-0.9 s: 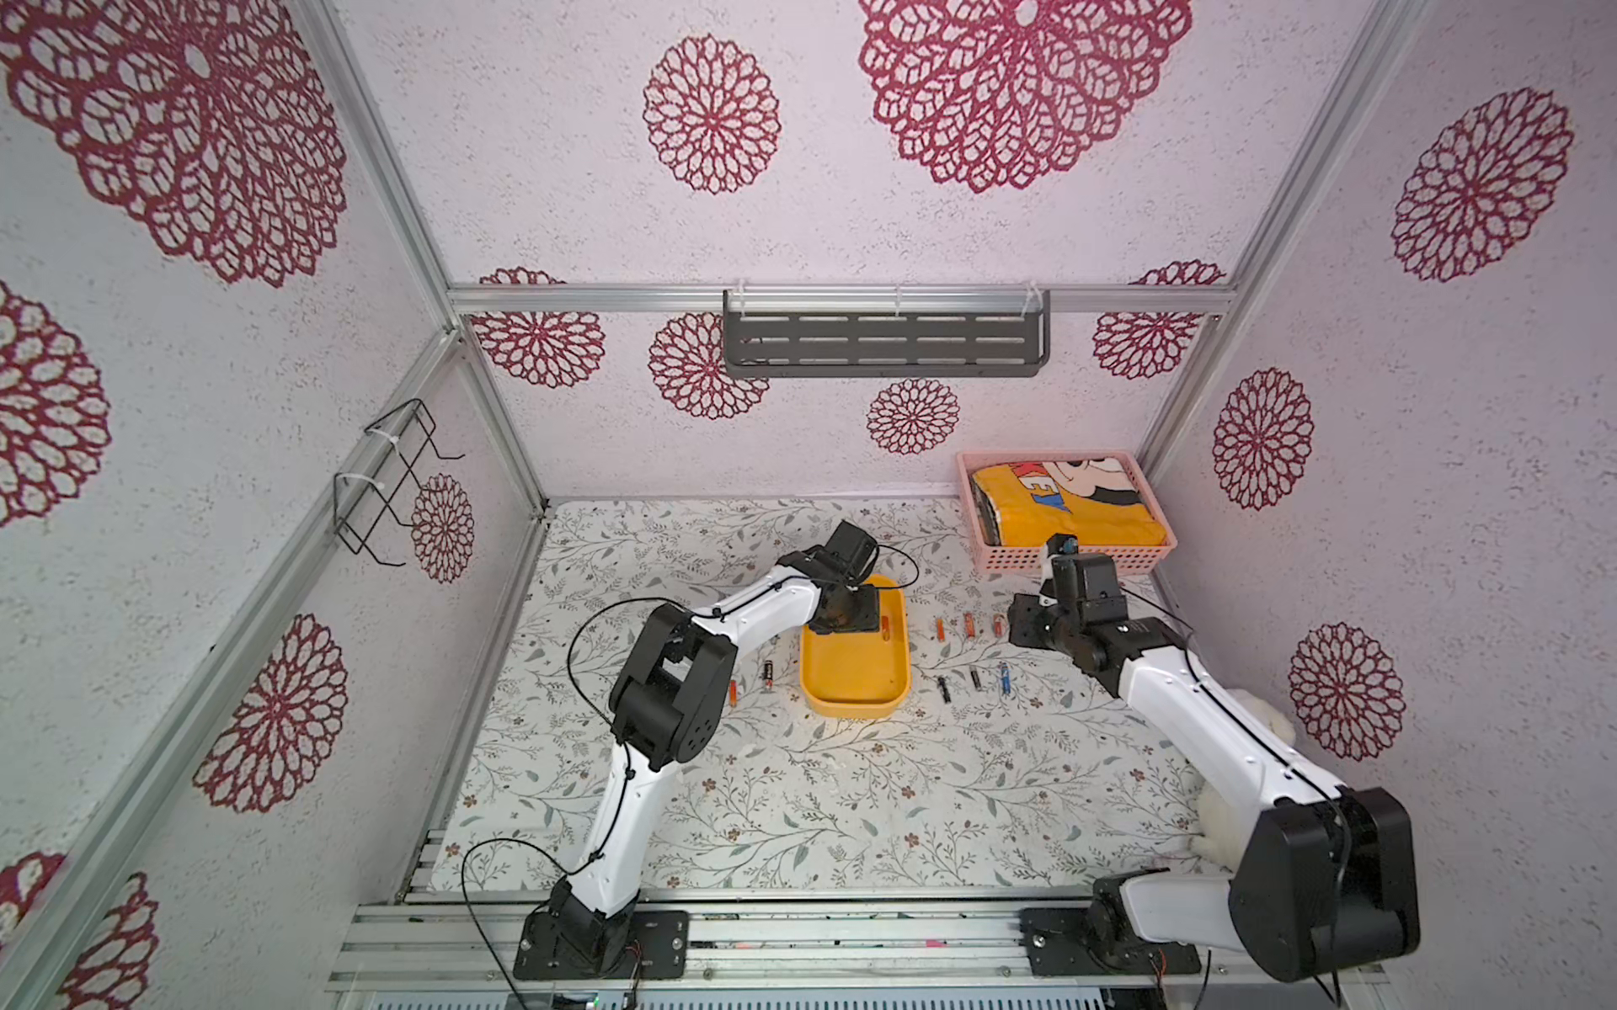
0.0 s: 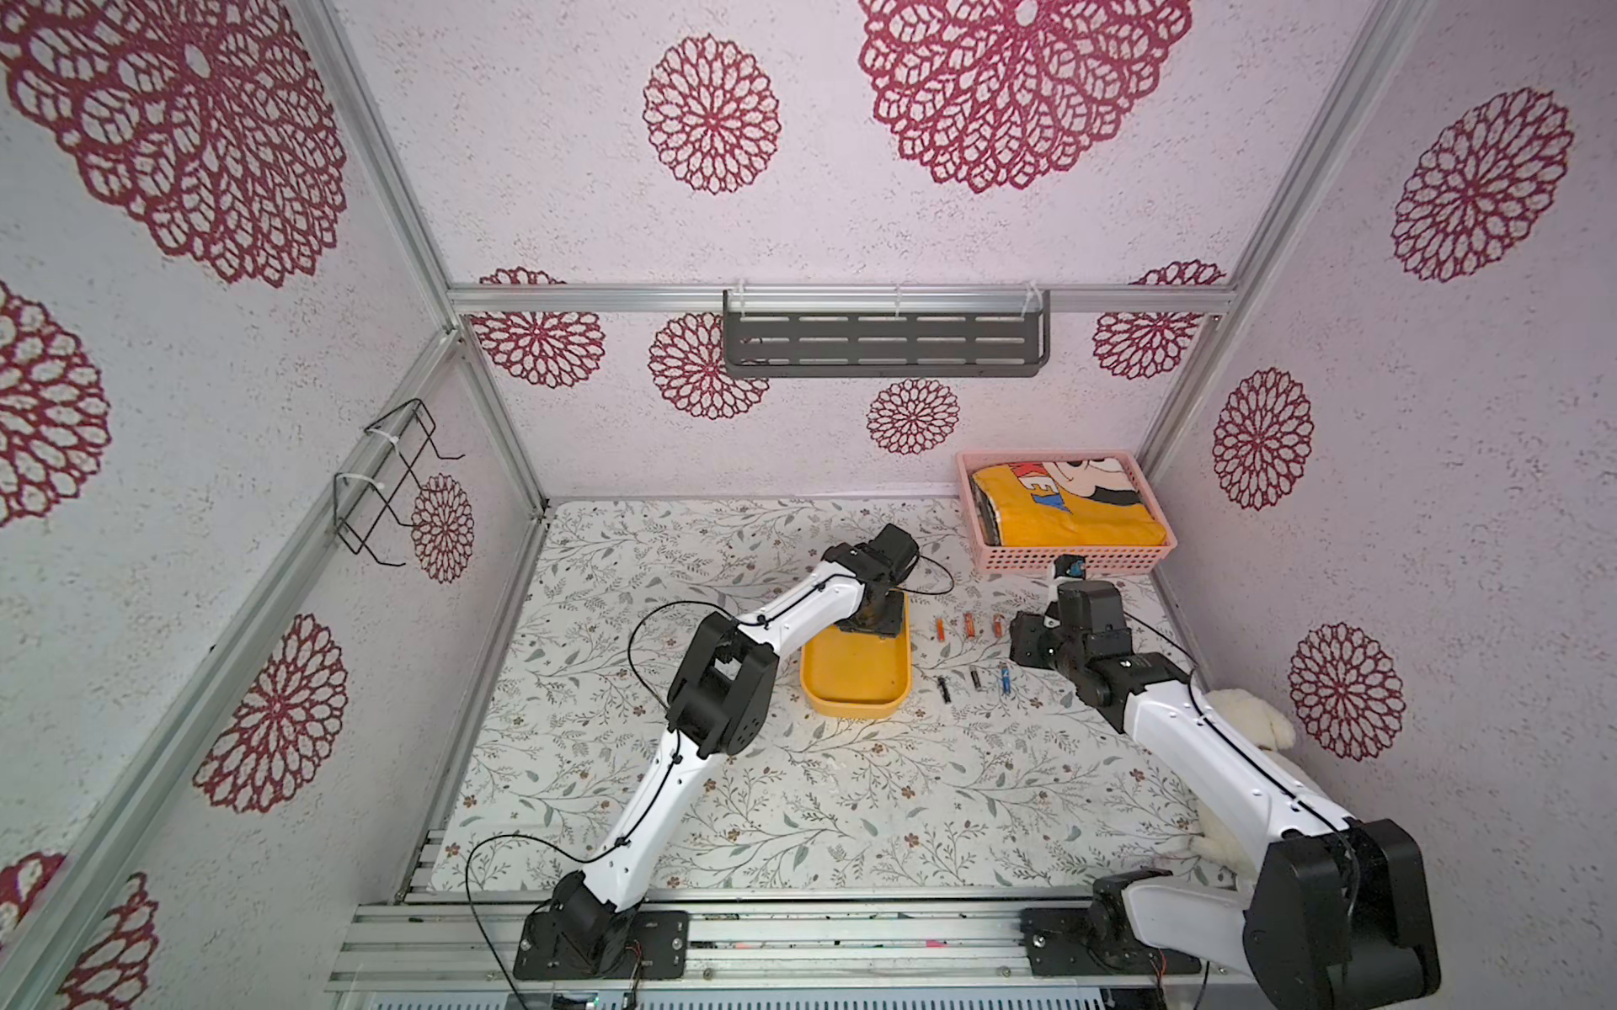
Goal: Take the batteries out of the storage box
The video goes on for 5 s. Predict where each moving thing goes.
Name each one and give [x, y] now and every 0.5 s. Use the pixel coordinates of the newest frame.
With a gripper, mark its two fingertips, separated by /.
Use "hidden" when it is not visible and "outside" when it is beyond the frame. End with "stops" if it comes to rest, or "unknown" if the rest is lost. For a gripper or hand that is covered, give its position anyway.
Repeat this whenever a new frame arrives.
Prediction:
robot's left gripper: [863, 625]/[887, 628] [866, 629]/[886, 633] [873, 625]/[887, 630] [869, 637]/[875, 640] [873, 629]/[881, 633] [879, 618]/[896, 628] [882, 623]/[886, 626] [865, 629]/[868, 630] [743, 622]/[746, 622] [699, 713]/[702, 713] [704, 704]/[707, 704]
robot's right gripper: [1012, 626]/[1049, 631] [1011, 624]/[1048, 629] [1009, 620]/[1047, 626] [1004, 620]/[1042, 625] [1001, 625]/[1039, 631] [998, 632]/[1035, 637] [998, 630]/[1035, 636] [994, 629]/[1031, 635] [950, 628]/[985, 626] [852, 676]/[882, 645] [864, 674]/[899, 644]

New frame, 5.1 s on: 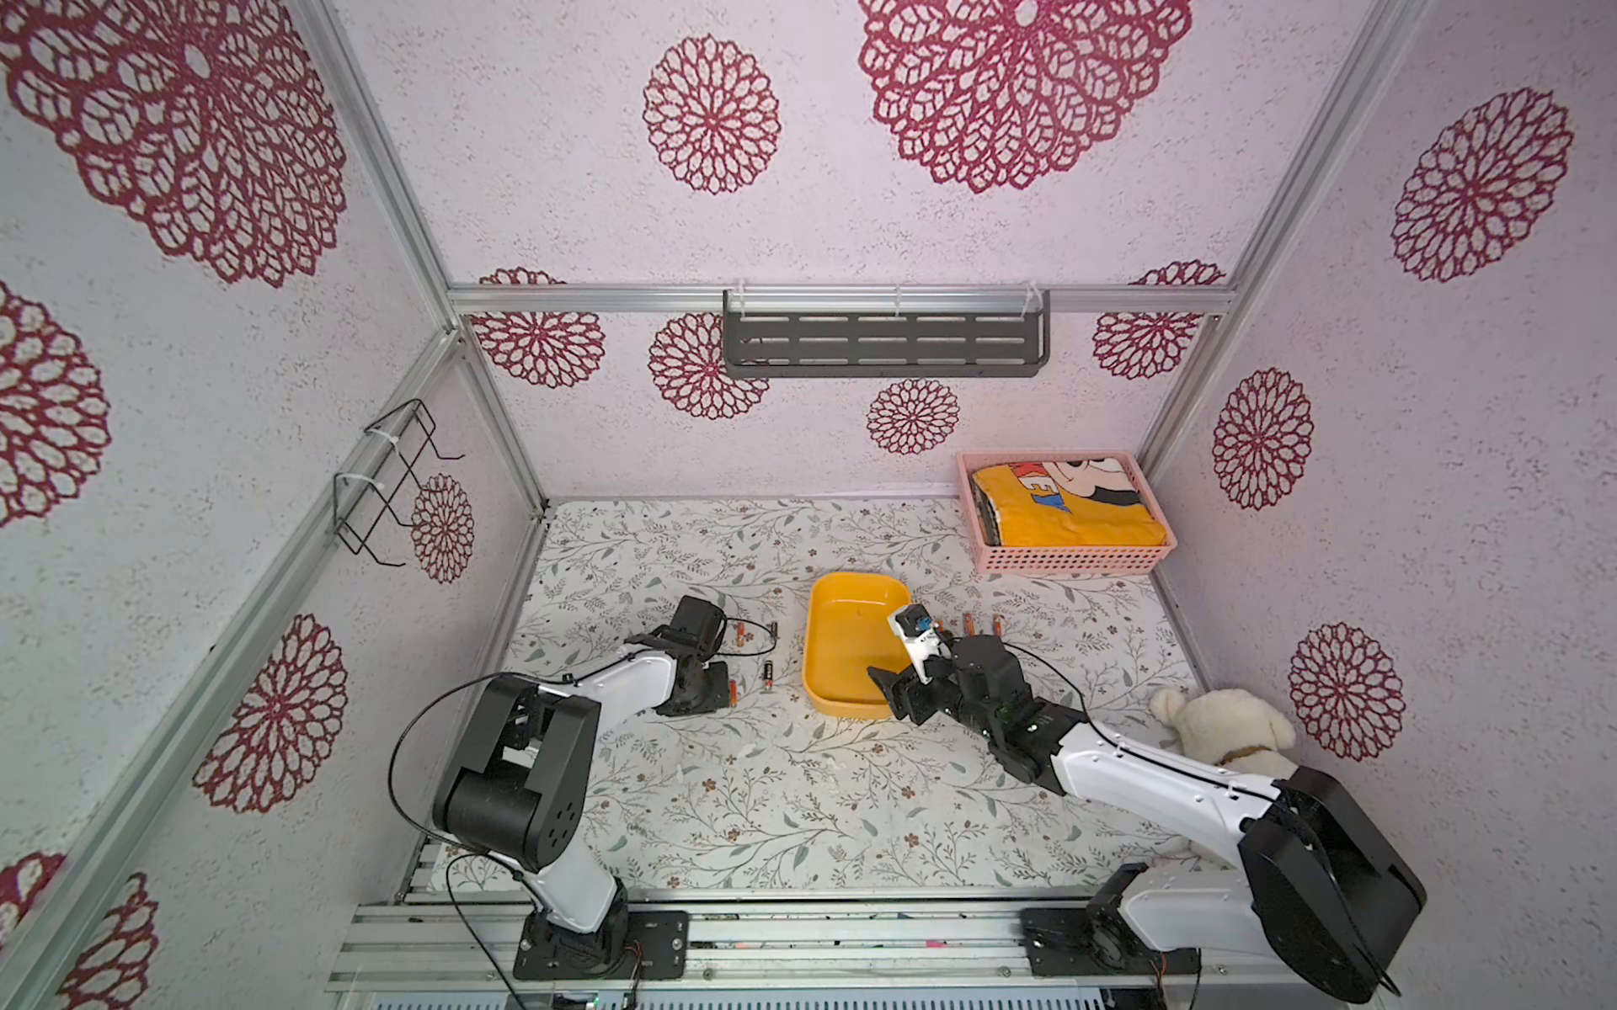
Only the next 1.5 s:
robot's left gripper: [704, 701]/[707, 701] [692, 676]/[714, 674] [555, 680]/[624, 660] [541, 665]/[604, 642]
robot's right gripper: [869, 672]/[906, 643] [941, 630]/[1003, 616] [1065, 638]/[1136, 656] [1042, 650]/[1109, 658]

